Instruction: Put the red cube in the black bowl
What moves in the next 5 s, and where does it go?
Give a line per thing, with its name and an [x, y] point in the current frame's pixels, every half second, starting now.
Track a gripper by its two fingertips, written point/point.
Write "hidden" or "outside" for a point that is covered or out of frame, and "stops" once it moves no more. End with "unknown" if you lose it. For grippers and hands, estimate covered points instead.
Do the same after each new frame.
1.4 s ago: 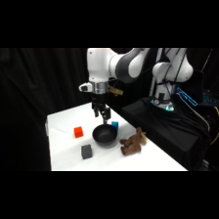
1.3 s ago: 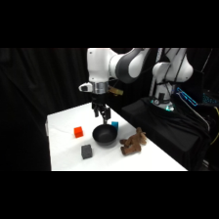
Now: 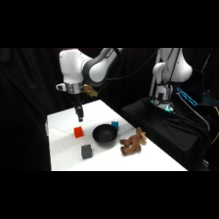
red cube: [78, 132] [78, 132] [78, 132] [78, 132] [78, 132] [79, 132] [78, 131] [77, 129] [77, 122] [86, 121] [100, 123]
gripper: [78, 113]/[81, 121] [76, 116]/[78, 123] [77, 120]/[79, 128] [77, 124]/[79, 131] [77, 126]/[78, 133] [77, 128]/[79, 136] [77, 131]/[78, 135] [76, 128]/[77, 132] [76, 122]/[77, 126] [84, 121]/[87, 125] [97, 122]/[100, 126]

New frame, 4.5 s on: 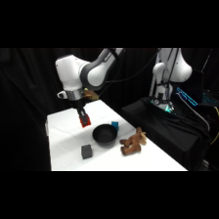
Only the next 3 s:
red cube: [85, 121] [99, 123] [105, 127] [106, 130] [105, 137] stops
gripper: [84, 121]/[86, 125] [96, 122]/[100, 126] [102, 127]/[106, 131] [104, 130]/[107, 134] [101, 127]/[107, 134] [100, 121]/[106, 128] [99, 112]/[106, 118]

